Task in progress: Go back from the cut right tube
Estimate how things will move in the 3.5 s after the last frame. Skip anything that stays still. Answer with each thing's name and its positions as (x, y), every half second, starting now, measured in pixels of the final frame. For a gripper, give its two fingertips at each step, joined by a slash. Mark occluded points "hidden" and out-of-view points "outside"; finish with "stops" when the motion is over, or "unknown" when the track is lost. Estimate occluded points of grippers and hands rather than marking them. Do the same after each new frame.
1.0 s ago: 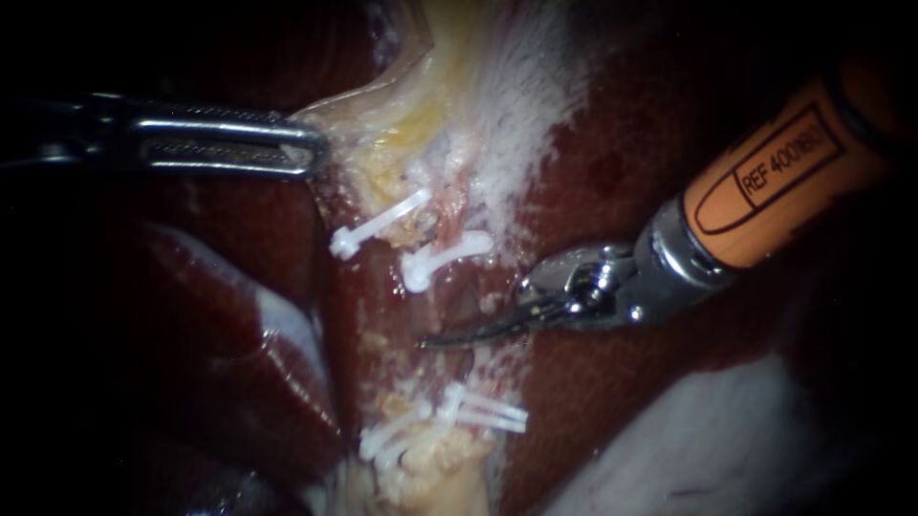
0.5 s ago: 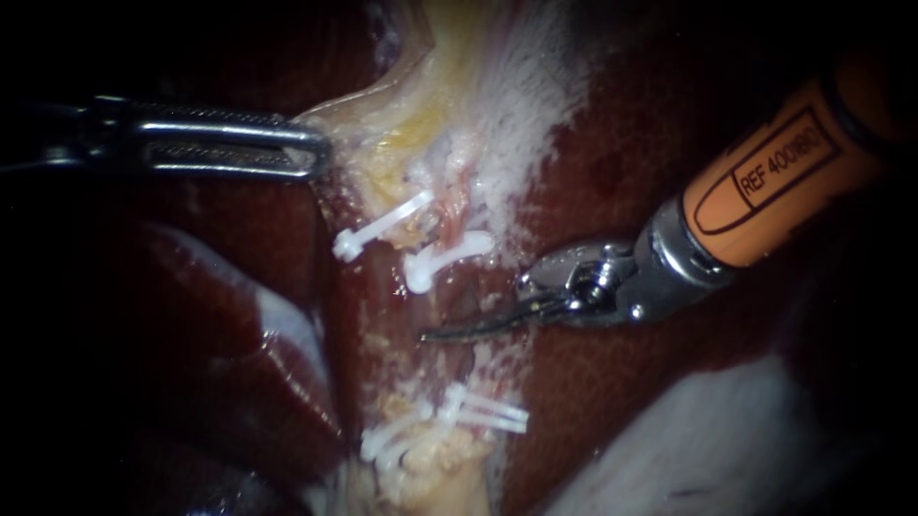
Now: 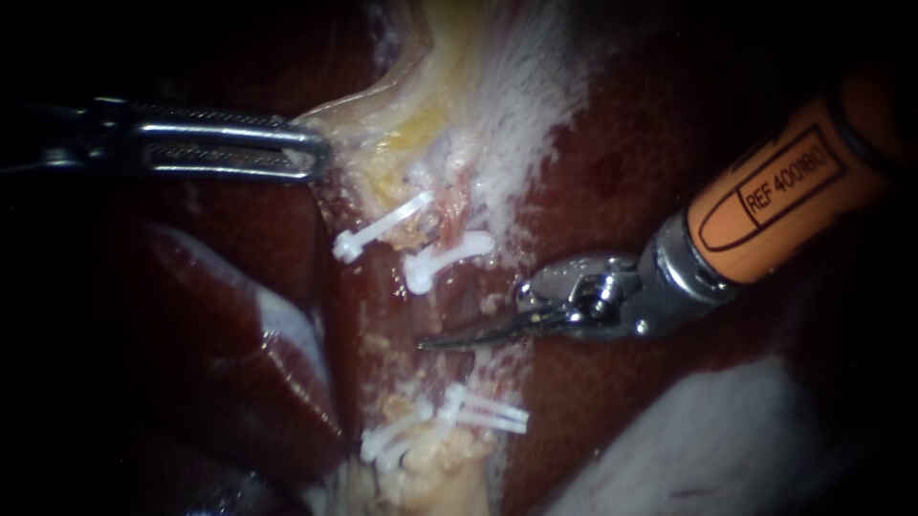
yellowish gallbladder with clipped tubes: (417, 138) (417, 138) (416, 139) (415, 140) (413, 140) (413, 142) (423, 145) (452, 148)
left gripper: (328, 145)/(324, 173) (328, 146)/(324, 175) (326, 149)/(322, 177) (323, 152)/(319, 180) (320, 155)/(317, 182) (320, 155)/(317, 182) (336, 161)/(331, 189) (406, 205)/(400, 228)
right gripper: (416, 344)/(420, 348) (416, 345)/(420, 350) (448, 322)/(460, 346) (479, 298)/(501, 343) (511, 274)/(541, 340) (572, 231)/(604, 308) (564, 239)/(594, 321) (565, 244)/(594, 325)

